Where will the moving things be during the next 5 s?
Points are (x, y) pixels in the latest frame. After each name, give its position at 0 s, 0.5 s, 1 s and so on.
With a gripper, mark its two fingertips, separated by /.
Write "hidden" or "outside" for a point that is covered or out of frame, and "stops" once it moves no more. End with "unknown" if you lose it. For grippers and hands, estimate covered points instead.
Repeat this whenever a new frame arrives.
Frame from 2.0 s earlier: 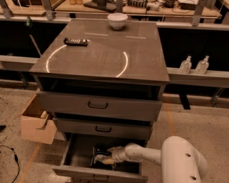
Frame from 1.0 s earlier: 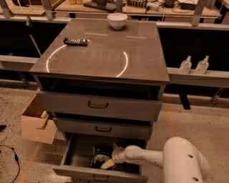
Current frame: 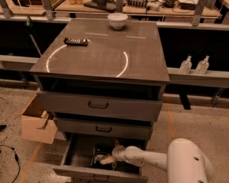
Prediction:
blue chip bag: (103, 157) (103, 157) (103, 157) (105, 155) (106, 153) (107, 151) (108, 149) (109, 152) (110, 154) (111, 157) (112, 159)
robot gripper: (100, 162)/(116, 140) (100, 161)/(116, 140) (101, 160)/(115, 141) (103, 156)/(111, 146) (105, 154)/(111, 148) (106, 151)/(112, 145) (107, 149)/(112, 143) (108, 152)/(113, 146) (109, 155)/(114, 148) (111, 159)/(115, 151) (113, 162)/(116, 153)

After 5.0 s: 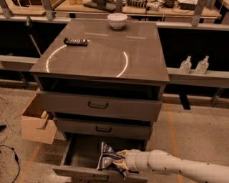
blue chip bag: (112, 159) (113, 155) (113, 157) (115, 151) (121, 140) (126, 123) (130, 108) (133, 88) (133, 71) (132, 54) (129, 42)
robot gripper: (113, 162)/(116, 153) (115, 158)/(119, 149) (116, 161)/(119, 151) (118, 155)/(122, 144) (123, 146)/(127, 135) (130, 130)/(135, 119) (136, 116)/(141, 104) (139, 97)/(145, 84) (138, 79)/(145, 67) (137, 63)/(143, 51) (133, 49)/(139, 39)

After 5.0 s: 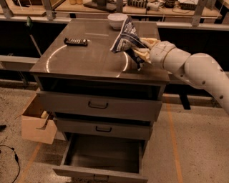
blue chip bag: (129, 42) (128, 43) (130, 51) stops
robot gripper: (133, 49)/(139, 39) (130, 47)/(136, 37) (125, 55)/(143, 29) (126, 65)/(158, 26) (132, 71)/(167, 33) (135, 91)/(162, 55) (135, 105)/(151, 68) (134, 112)/(144, 73) (131, 111)/(141, 72) (131, 107)/(140, 67) (132, 118)/(138, 74)

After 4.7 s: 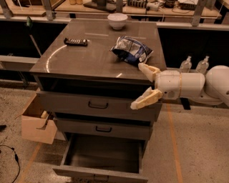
robot gripper: (131, 106)/(140, 65) (133, 124)/(137, 78) (134, 142)/(135, 91) (135, 162)/(135, 107) (137, 182)/(137, 127) (139, 182)/(137, 135) (138, 182)/(135, 140) (133, 182)/(129, 148) (127, 182)/(123, 158) (125, 182)/(120, 164) (125, 182)/(120, 164)

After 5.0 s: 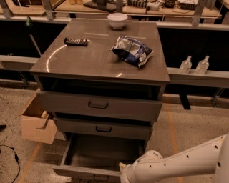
robot gripper: (125, 182)/(120, 164) (123, 182)/(118, 162) (118, 182)/(114, 164) (113, 182)/(109, 168) (107, 182)/(102, 175) (106, 182)/(101, 174) (104, 182)/(100, 174) (103, 182)/(99, 173) (101, 182)/(97, 174) stops

